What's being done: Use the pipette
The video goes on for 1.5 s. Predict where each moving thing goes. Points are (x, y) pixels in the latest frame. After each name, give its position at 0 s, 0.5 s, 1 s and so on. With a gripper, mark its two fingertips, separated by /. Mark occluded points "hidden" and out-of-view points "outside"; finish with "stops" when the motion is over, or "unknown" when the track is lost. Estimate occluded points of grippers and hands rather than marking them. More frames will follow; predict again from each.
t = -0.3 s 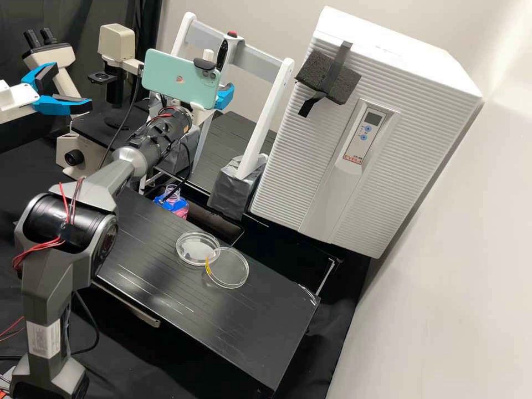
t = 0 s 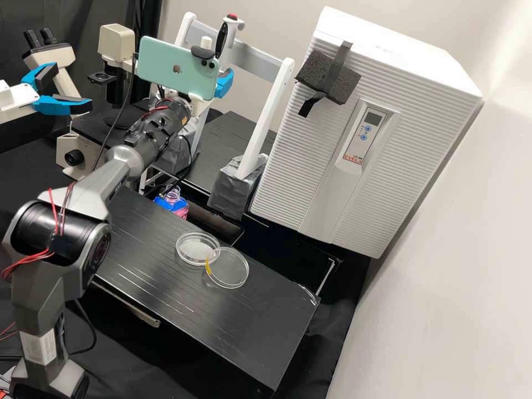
white pipette with red button: (217, 66) (208, 69) (202, 80) (197, 98)
robot's left gripper: (79, 103)/(48, 70) (87, 110)/(59, 80) (105, 146)/(85, 113) (106, 175)/(92, 136)
robot's right gripper: (229, 72)/(209, 64) (224, 65)/(203, 56) (211, 90)/(191, 79) (208, 104)/(189, 95)

